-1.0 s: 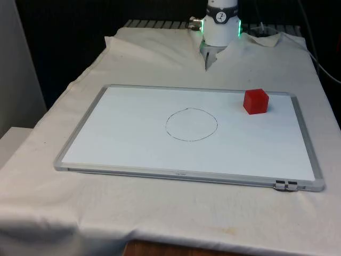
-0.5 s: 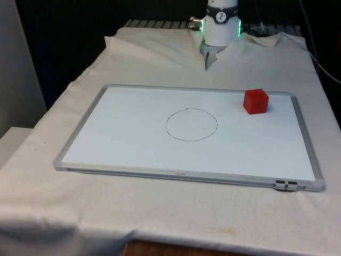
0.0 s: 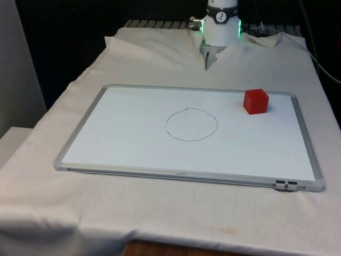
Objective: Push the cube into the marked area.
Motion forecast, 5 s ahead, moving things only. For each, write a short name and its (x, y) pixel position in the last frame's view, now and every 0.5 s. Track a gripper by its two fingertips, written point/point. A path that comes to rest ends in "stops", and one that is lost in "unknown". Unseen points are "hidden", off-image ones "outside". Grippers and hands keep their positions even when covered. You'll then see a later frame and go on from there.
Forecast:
black robot gripper: outside (240, 15)/(240, 14) (252, 29)/(252, 27) (263, 42)/(263, 39) (280, 50)/(279, 47) (297, 63)/(296, 61) (304, 83)/(303, 81) (301, 96)/(299, 94) (292, 95)/(290, 93) (283, 95)/(281, 93) (271, 97)/(269, 95)

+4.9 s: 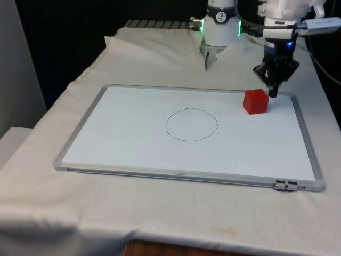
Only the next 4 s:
red cube: (256, 101) (245, 103) (235, 106) (224, 108) (210, 111) (201, 114) (196, 115) stops
black robot gripper: (273, 97)/(272, 94) (261, 100)/(259, 98) (249, 103)/(247, 101) (236, 107)/(235, 105) (224, 112)/(223, 109) (216, 113)/(215, 111) (214, 106)/(213, 104) (216, 89)/(215, 87) (217, 73)/(216, 71)

